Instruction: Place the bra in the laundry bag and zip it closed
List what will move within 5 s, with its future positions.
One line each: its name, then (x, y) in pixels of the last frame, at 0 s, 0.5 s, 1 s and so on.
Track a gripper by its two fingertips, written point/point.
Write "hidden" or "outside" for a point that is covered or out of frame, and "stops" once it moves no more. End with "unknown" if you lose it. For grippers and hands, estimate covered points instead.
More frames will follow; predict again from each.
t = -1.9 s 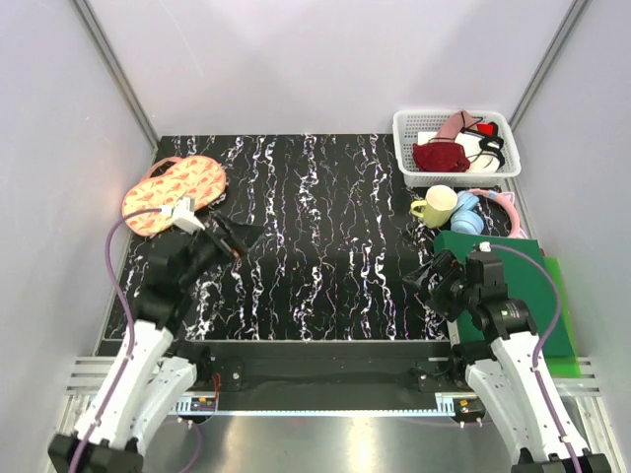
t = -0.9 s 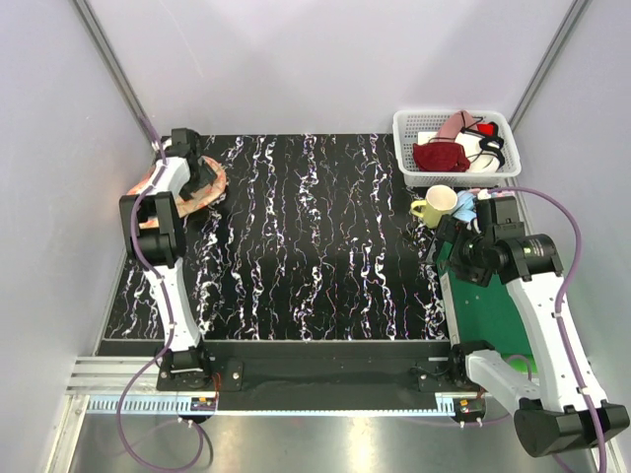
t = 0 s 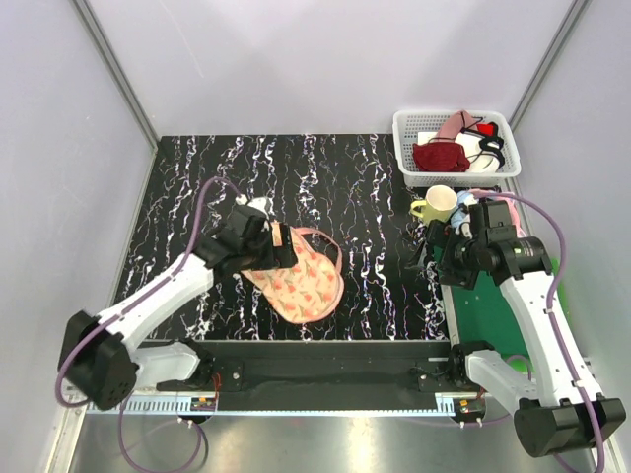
peach patterned laundry bag: (291, 272) (293, 276) (293, 276) (293, 277) (286, 280) (288, 285) (288, 285) (288, 285) (288, 272) (288, 267) (288, 267)
robot's left gripper: (266, 263)/(297, 261) (319, 289)/(342, 295) (335, 286)/(335, 286) (309, 275)/(309, 275) (243, 298)/(243, 298) (208, 320)/(230, 303) (250, 287)/(276, 279) (280, 277)/(305, 271) (286, 260)/(311, 258) (282, 249)/(308, 250) (280, 245)/(306, 246)
robot's right gripper: (408, 266)/(438, 279) (394, 273)/(420, 287) (370, 282)/(390, 297) (328, 285)/(345, 294) (334, 289)/(334, 289) (351, 298)/(363, 304) (378, 201)/(408, 212) (468, 123)/(492, 142) (492, 137)/(513, 151) (491, 161)/(501, 167) (509, 140)/(509, 140)

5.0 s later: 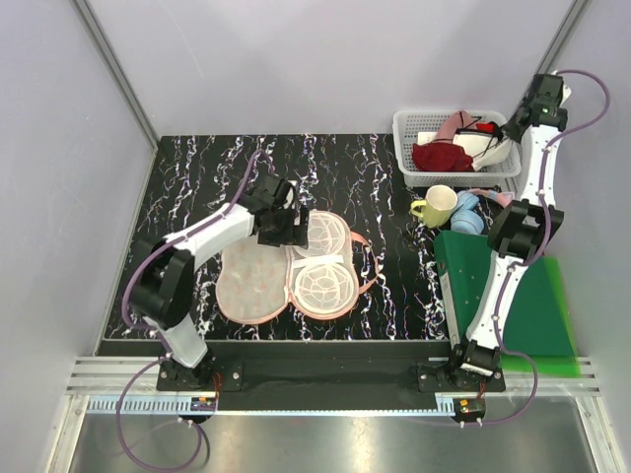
white bra with black straps: (482, 149) (538, 100) (458, 146) (334, 244) (342, 241) (333, 244) (341, 249) (354, 255) (357, 258) (360, 262) (360, 265)
robot's left gripper: (280, 245)/(306, 246) (265, 250)/(293, 248) (256, 253)/(283, 247) (253, 271)/(280, 262) (280, 294)/(297, 282) (299, 291)/(311, 275) (294, 291)/(306, 275) (311, 278)/(326, 267) (313, 287)/(329, 278) (320, 278)/(333, 272) (320, 270)/(320, 270)
robot's right gripper: (511, 136)/(511, 136) (575, 46)/(575, 46) (508, 78)/(508, 78) (361, 198)/(361, 198) (352, 206)/(352, 206) (351, 202)/(351, 202) (355, 206)/(355, 206) (387, 222)/(387, 222) (394, 228)/(394, 228) (396, 236)/(396, 236) (398, 245)/(398, 245)

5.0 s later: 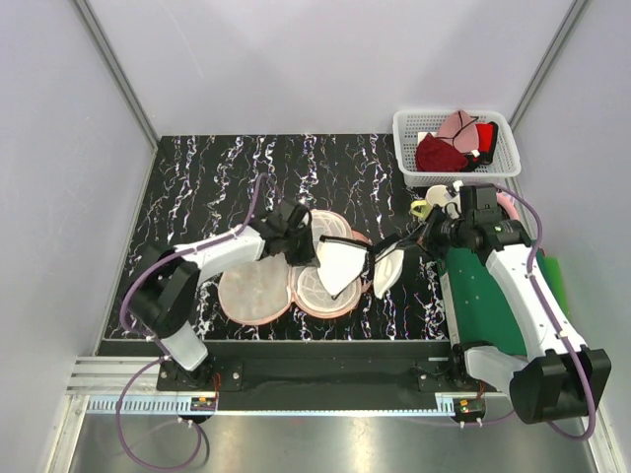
white bra with black straps: (360, 265) (345, 256) (330, 254) (319, 253) (319, 253) (318, 253) (319, 253) (320, 252) (315, 253) stops
robot's left gripper: (318, 263)/(318, 263) (305, 224)/(305, 224) (297, 222)/(297, 222) (268, 218)/(300, 225) (291, 302)/(309, 274) (306, 310)/(317, 278) (308, 312)/(315, 293) (307, 288)/(307, 288) (297, 286)/(297, 286) (278, 276)/(301, 282) (250, 237)/(276, 227)
robot's right gripper: (398, 247)/(398, 247) (355, 274)/(355, 274) (332, 264)/(332, 264) (347, 284)/(347, 284) (345, 286)/(345, 286) (343, 282)/(343, 282) (343, 280)/(343, 280) (358, 261)/(363, 285) (362, 279)/(383, 292) (355, 282)/(365, 285) (349, 267)/(358, 270)

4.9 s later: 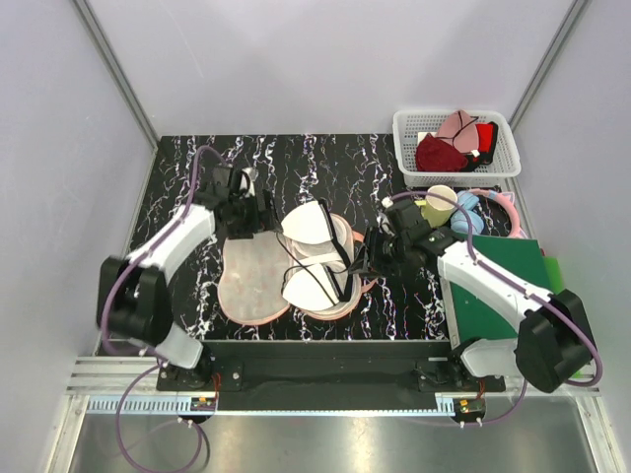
white bra with black straps: (317, 255) (317, 255) (317, 256) (319, 259) (320, 266) (320, 271) stops
robot's left gripper: (254, 236)/(281, 230) (268, 227)/(285, 217) (287, 226)/(287, 226) (292, 227)/(292, 227) (296, 236)/(296, 236) (296, 241)/(296, 241) (296, 239)/(296, 239) (301, 239)/(301, 239) (304, 238)/(304, 238) (280, 228)/(303, 227) (280, 293)/(305, 294)
robot's right gripper: (350, 271)/(359, 274) (353, 264)/(362, 267) (354, 264)/(362, 267) (357, 268)/(364, 271) (351, 268)/(358, 270) (343, 255)/(354, 258) (335, 246)/(345, 248) (335, 247)/(335, 247) (340, 246)/(340, 246) (345, 252)/(349, 254) (345, 245)/(367, 254)

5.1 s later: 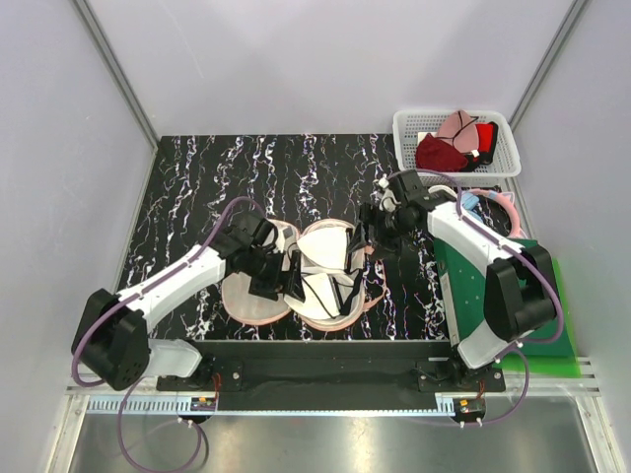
robot's left gripper: (279, 298)/(304, 298) (296, 293)/(306, 292) (302, 284)/(303, 284) (301, 284)/(301, 284) (298, 274)/(298, 274) (303, 279)/(304, 279) (314, 277)/(314, 277) (305, 293)/(305, 293) (304, 286)/(304, 286) (300, 284)/(306, 285) (275, 277)/(295, 280)
robot's right gripper: (348, 252)/(369, 259) (354, 275)/(368, 279) (355, 275)/(358, 275) (340, 277)/(340, 277) (345, 283)/(345, 283) (345, 283)/(345, 283) (346, 285)/(346, 285) (346, 285)/(346, 285) (343, 278)/(350, 280) (354, 275)/(369, 277) (354, 276)/(370, 277)

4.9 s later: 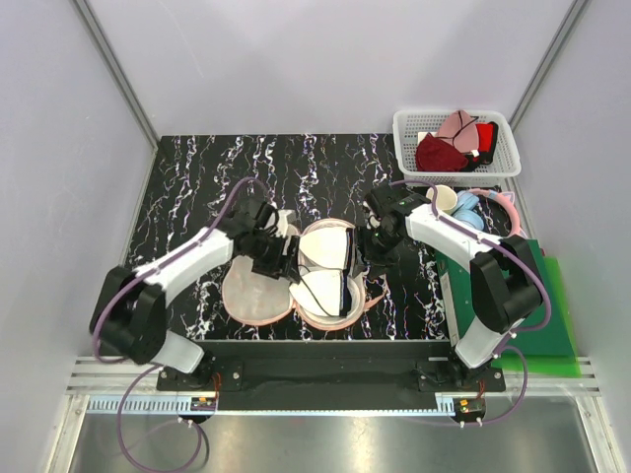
peach patterned laundry bag: (293, 274) (293, 274) (293, 274) (299, 271) (314, 270) (325, 270) (336, 270) (357, 273) (366, 272) (366, 270) (364, 266)
white bra with black straps: (322, 272) (322, 272) (322, 272) (323, 272) (324, 272) (325, 272) (335, 272) (360, 272) (370, 270) (370, 268) (368, 264)
robot's left gripper: (279, 277)/(299, 280) (208, 292)/(231, 271) (220, 286)/(227, 279) (246, 251)/(246, 251) (279, 259)/(279, 259) (326, 265)/(326, 265) (365, 259)/(365, 259) (376, 266)/(376, 266) (395, 263)/(398, 262) (396, 264)/(409, 261) (331, 207)/(350, 202)
robot's right gripper: (354, 276)/(370, 277) (349, 278)/(367, 281) (348, 278)/(366, 280) (344, 280)/(356, 283) (344, 287)/(351, 289) (342, 285)/(349, 288) (355, 283)/(366, 287) (384, 289)/(409, 299) (395, 285)/(421, 299) (386, 289)/(412, 307) (389, 292)/(411, 305)

